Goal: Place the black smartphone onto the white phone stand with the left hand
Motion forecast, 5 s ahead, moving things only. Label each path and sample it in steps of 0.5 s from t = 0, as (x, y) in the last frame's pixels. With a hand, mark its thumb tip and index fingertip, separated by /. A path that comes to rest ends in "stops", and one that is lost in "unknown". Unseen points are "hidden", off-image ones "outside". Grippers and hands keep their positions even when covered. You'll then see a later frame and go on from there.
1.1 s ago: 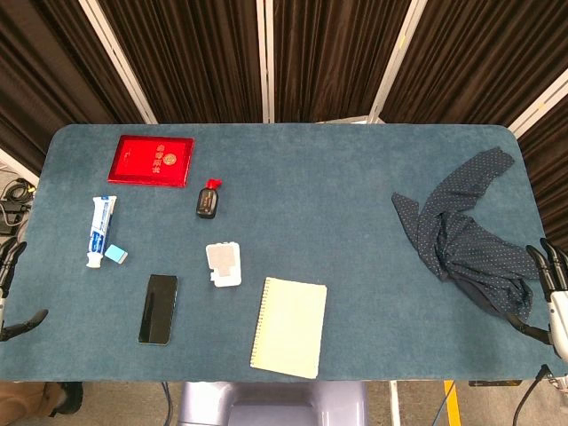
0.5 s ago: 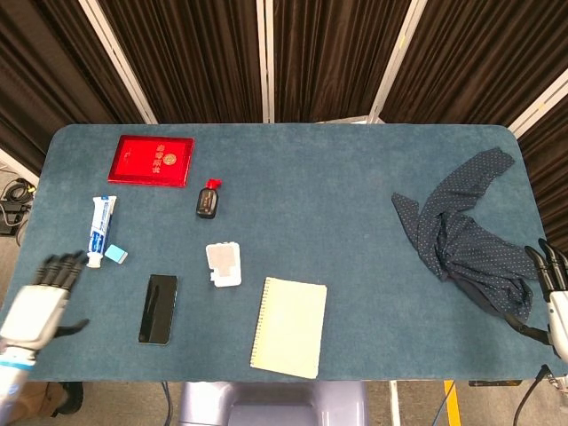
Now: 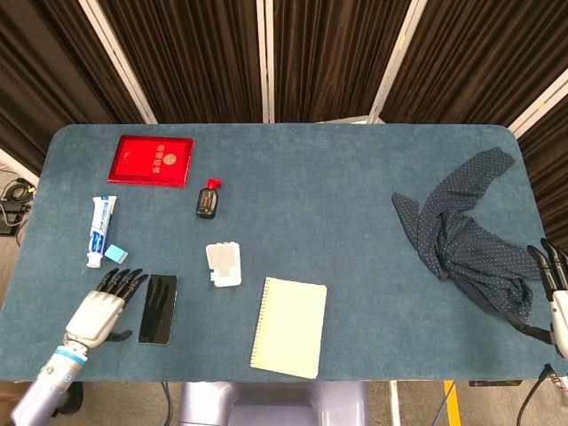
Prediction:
black smartphone: (158, 310) (159, 309) (167, 304) (182, 303) (184, 302) (184, 302) (184, 302) (184, 302) (177, 301) (176, 278) (195, 251)
left robot hand: (131, 333)/(146, 275) (134, 333)/(150, 279) (152, 330)/(169, 276) (176, 327)/(196, 273) (167, 320)/(195, 268) (169, 319)/(202, 288) (165, 316)/(199, 288) (169, 317)/(200, 289) (165, 315)/(192, 290) (167, 293)/(193, 272) (186, 266)/(218, 257)
right robot hand: (508, 315)/(529, 247) (508, 314)/(530, 246) (509, 313)/(532, 246) (509, 313)/(530, 246) (506, 313)/(526, 246) (501, 313)/(520, 247) (501, 313)/(520, 246) (500, 312)/(519, 246) (500, 312)/(517, 247) (501, 313)/(520, 247) (507, 314)/(527, 246)

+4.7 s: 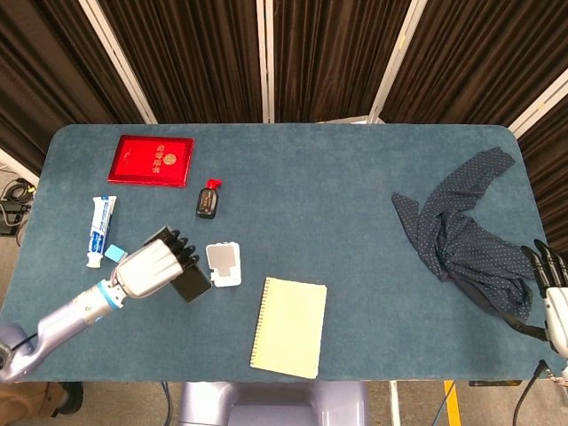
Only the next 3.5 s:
black smartphone: (177, 264) (206, 242) (217, 248) stops
left robot hand: (169, 279)/(197, 260) (197, 257)/(232, 255) (204, 260)/(241, 264) (207, 258)/(244, 263) (207, 261)/(243, 265) (205, 261)/(255, 261) (201, 262)/(259, 245) (144, 259)/(158, 208)
right robot hand: (502, 313)/(522, 247) (509, 314)/(530, 246) stops

